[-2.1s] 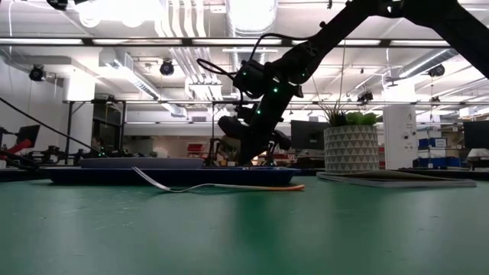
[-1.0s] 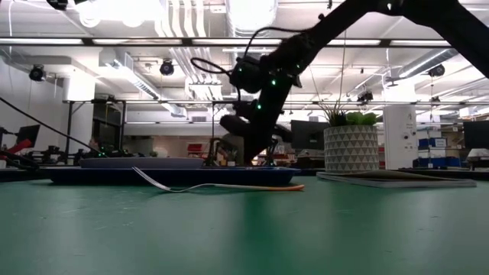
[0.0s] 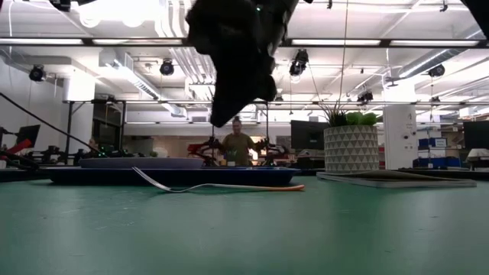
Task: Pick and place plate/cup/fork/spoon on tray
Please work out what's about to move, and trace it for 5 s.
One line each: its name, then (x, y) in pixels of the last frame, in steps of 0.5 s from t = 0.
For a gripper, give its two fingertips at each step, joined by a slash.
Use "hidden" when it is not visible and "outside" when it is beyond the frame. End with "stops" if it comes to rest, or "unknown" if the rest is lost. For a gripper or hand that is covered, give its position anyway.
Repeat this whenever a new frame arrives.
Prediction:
metal fork with orange handle: (219, 185) (219, 185) (219, 185) (219, 185) (221, 185) (223, 174) (217, 146) (212, 118) (212, 143) (221, 163) (225, 166)
robot's right gripper: (210, 120)/(212, 122) (202, 143)/(208, 144) (199, 159)/(205, 158) (198, 179)/(204, 177) (197, 187)/(202, 187) (200, 187)/(200, 187) (188, 117)/(189, 117) (215, 105)/(215, 106) (214, 142)/(214, 142) (220, 165)/(221, 165) (224, 170)/(224, 170)

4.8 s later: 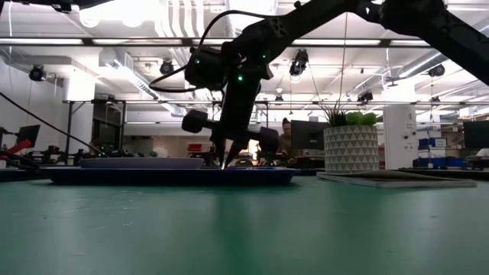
robot's right gripper: (221, 167)/(222, 167) (225, 169)/(226, 169) (227, 169)/(227, 169) (226, 169)/(228, 170) (216, 159)/(219, 160) (229, 171)/(229, 171) (218, 174)/(218, 174) (244, 162)/(244, 162) (248, 159)/(248, 159) (245, 149)/(245, 149) (241, 167)/(241, 167)

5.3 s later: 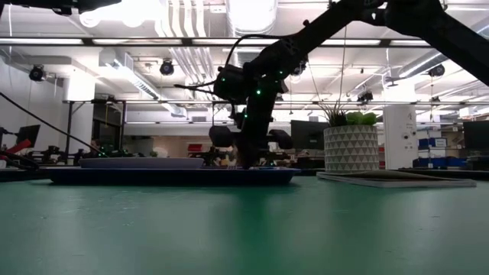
robot's right gripper: (242, 170)/(242, 170) (238, 161)/(238, 161) (218, 87)/(218, 88) outside outside outside outside outside outside outside outside

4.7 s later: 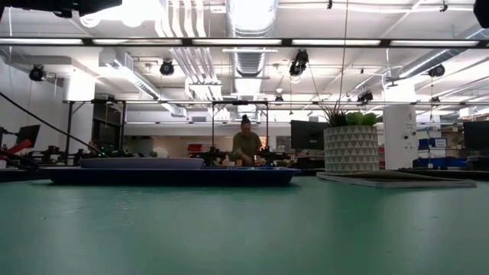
orange cup: hidden hidden (370, 107) (272, 99) (228, 83) (219, 89) (240, 105) (251, 87) (258, 101) (256, 120) (247, 131)
robot's left gripper: (119, 3)/(120, 3) (119, 3)/(120, 3) (119, 3)/(120, 3) (119, 3)/(120, 3) (119, 3)/(120, 3) (120, 8)/(121, 6) (134, 11)/(135, 7) (143, 4)/outside (146, 7)/(147, 3) stops
robot's right gripper: outside outside (344, 73)/(344, 73) (255, 68)/(255, 68) (247, 72)/(247, 72) (219, 80)/(219, 80) (250, 90)/(250, 90) (262, 73)/(262, 73) (264, 75)/(264, 75) (263, 101)/(263, 101) (255, 127)/(255, 127)

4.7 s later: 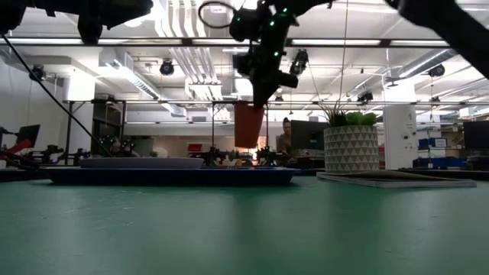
orange cup: (248, 125) (246, 135) (243, 146) (241, 149) (241, 152) (241, 152) (241, 152) (241, 152) (240, 152) (234, 152) (230, 152)
robot's left gripper: (146, 7)/(147, 4) (146, 9)/(147, 5) (146, 9)/(147, 5) (146, 9)/(147, 5) (146, 9)/(147, 5) (150, 14)/(151, 11) (152, 18)/(153, 14) stops
robot's right gripper: (256, 110)/(256, 110) (255, 130)/(255, 130) (247, 130)/(247, 130) (246, 132)/(245, 131) (243, 118)/(243, 117) (248, 90)/(248, 90) (261, 122)/(261, 122) (266, 151)/(266, 151) (252, 148)/(252, 148) (249, 151)/(249, 151) (243, 153)/(243, 153)

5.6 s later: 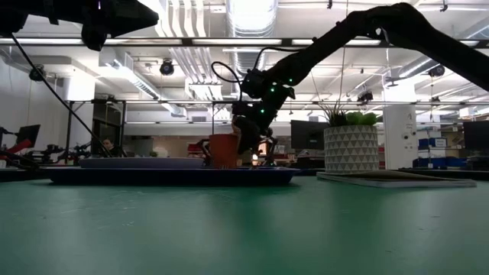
orange cup: (224, 152) (214, 153) stops
robot's left gripper: (152, 18)/(153, 15) (152, 19)/(153, 15) (152, 22)/(153, 19) (152, 24)/(153, 21) (155, 16)/(156, 12) (126, 39)/(125, 36) (105, 48)/(102, 43) (121, 46)/(119, 41) (120, 59)/(117, 55) (109, 65)/(106, 62) (114, 69)/(111, 65)
robot's right gripper: (237, 151)/(237, 151) (234, 151)/(234, 151) (219, 128)/(219, 129) (208, 106)/(208, 106) (257, 106)/(257, 106) (287, 91)/(287, 91) (294, 96)/(294, 96) (312, 86)/(312, 86) (326, 75)/(326, 75) (334, 75)/(334, 75) (338, 80)/(338, 80)

